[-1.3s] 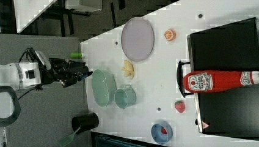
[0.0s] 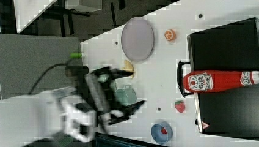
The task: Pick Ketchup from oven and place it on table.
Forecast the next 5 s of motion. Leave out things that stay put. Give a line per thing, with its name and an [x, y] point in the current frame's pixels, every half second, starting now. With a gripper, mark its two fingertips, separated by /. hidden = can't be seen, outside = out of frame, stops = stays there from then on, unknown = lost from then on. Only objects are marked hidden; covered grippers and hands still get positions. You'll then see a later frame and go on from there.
red ketchup bottle: [221, 81] [221, 81] [220, 80] [212, 76] [203, 71] [185, 67] [128, 64] [97, 65] [133, 76] [155, 80] [164, 80]
black robot gripper: [134, 73]/[146, 101] [167, 72]/[174, 97] [197, 70]/[199, 93] [189, 68]/[192, 91] [181, 65]/[184, 88] [165, 64]/[169, 85] [118, 67]/[126, 82] [93, 71]/[103, 82] [125, 80]/[135, 91] [147, 81]/[155, 93] [144, 79]/[152, 91]

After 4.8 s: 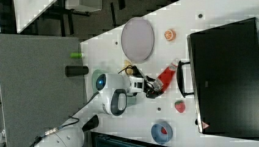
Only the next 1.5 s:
black robot gripper: [156, 80]/[163, 92] [125, 76]/[134, 90] [94, 73]/[104, 87] [66, 69]/[78, 85]

